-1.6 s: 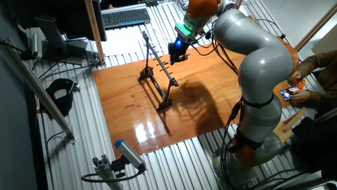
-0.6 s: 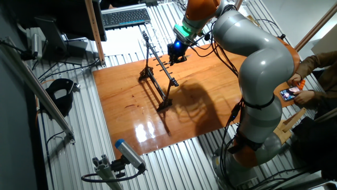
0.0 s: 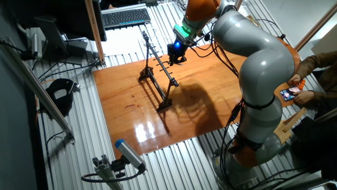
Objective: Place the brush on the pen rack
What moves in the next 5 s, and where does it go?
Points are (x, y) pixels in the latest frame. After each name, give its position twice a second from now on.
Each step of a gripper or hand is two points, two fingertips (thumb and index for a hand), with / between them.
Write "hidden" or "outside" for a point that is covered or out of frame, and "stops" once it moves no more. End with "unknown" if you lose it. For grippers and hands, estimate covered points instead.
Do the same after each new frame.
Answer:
thin calligraphy brush: (173, 63) (169, 69) (165, 74) (161, 79) (164, 76) (168, 73) (170, 73) (180, 59) (183, 53) stops
human hand on the left: (299, 83)/(294, 86) (299, 82)/(295, 84) (299, 81)/(295, 83) (299, 80)/(295, 81) (257, 77)/(252, 76) (214, 75)/(209, 71) (187, 72)/(185, 68) (193, 59)/(191, 56) (199, 52)/(197, 49) (202, 50)/(201, 46) outside
gripper: (170, 64)/(171, 65) (170, 63)/(171, 65) (170, 64)/(171, 65) (170, 64)/(171, 65) (170, 63)/(171, 64) (171, 61)/(172, 62) (172, 56)/(175, 59) (173, 54)/(176, 58) (174, 53)/(178, 57) (175, 54)/(177, 56) (174, 55)/(175, 56)

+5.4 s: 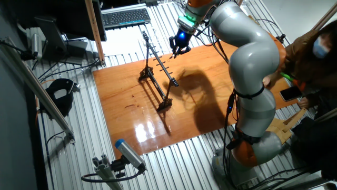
thin calligraphy brush: (182, 52) (181, 55) (182, 55) (182, 55) (181, 57) (181, 56) (182, 55) (180, 57) (180, 58) (178, 62) (178, 63)
human hand on the left: (266, 86)/(263, 84) (266, 87)/(263, 85) (266, 88)/(263, 85) (266, 88)/(263, 85) outside outside outside outside outside (195, 68)/(188, 59) (190, 65)/(185, 60)
gripper: (173, 56)/(174, 57) (172, 60)/(173, 61) (172, 61)/(173, 62) (171, 60)/(172, 61) (170, 62)/(171, 63) (171, 61)/(172, 62) (171, 60)/(172, 61) (170, 61)/(171, 62) (170, 63)/(171, 64) (168, 66)/(169, 67) (168, 67)/(169, 68)

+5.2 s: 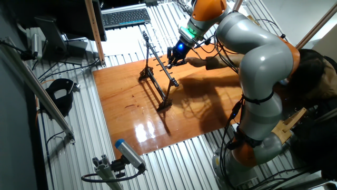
thin calligraphy brush: (178, 63) (178, 63) (178, 64) (177, 64) (177, 65) (169, 72) (162, 78) stops
human hand on the left: (187, 62)/(184, 60) (187, 63)/(184, 61) (187, 64)/(184, 61) (187, 64)/(184, 62) (187, 65)/(184, 63) (193, 70)/(191, 68) (200, 74)/(197, 73) outside (299, 84)/(294, 82) (303, 79)/(299, 77) (307, 73)/(304, 71)
human hand on the right: outside outside outside outside outside outside outside (300, 99)/(298, 102) (302, 92)/(299, 98) (306, 85)/(302, 87) (310, 79)/(306, 77)
gripper: (168, 67)/(169, 68) (168, 67)/(169, 68) (168, 67)/(168, 68) (168, 67)/(169, 68) (167, 67)/(169, 69) (166, 66)/(170, 70) (167, 66)/(170, 69) (168, 61)/(172, 64) (176, 57)/(177, 57) (185, 57)/(185, 57) (193, 60)/(193, 60)

